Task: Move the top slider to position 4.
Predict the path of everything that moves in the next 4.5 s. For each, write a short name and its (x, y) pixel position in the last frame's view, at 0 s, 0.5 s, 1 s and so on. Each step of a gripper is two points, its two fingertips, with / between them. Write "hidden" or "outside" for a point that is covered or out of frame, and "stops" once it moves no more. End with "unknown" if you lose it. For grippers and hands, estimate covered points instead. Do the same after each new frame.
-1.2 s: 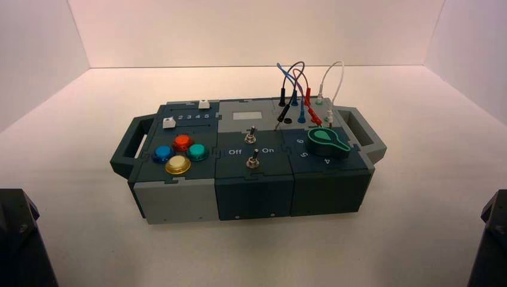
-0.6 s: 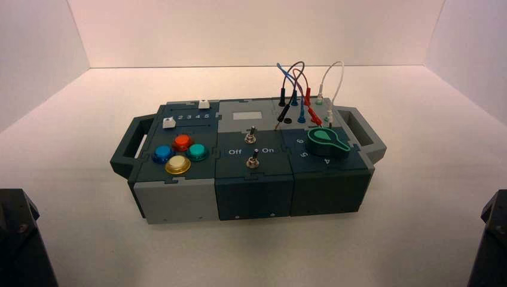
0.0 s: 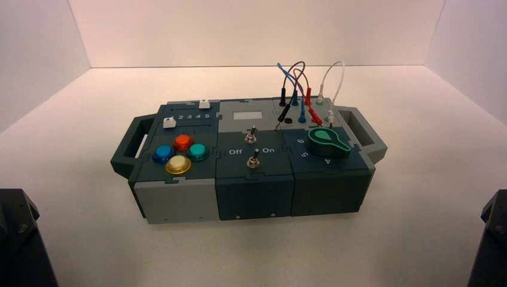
robot's left gripper: outside outside (108, 8)/(108, 8) (114, 27)/(114, 27) (113, 29)/(113, 29) (114, 34)/(114, 34) stops
robot's right gripper: outside outside (347, 5)/(348, 5) (286, 44)/(286, 44) (242, 75)/(242, 75) (222, 95)/(222, 95) (219, 99)/(219, 99) (211, 98)/(211, 98) (206, 101)/(206, 101) (240, 93)/(240, 93)

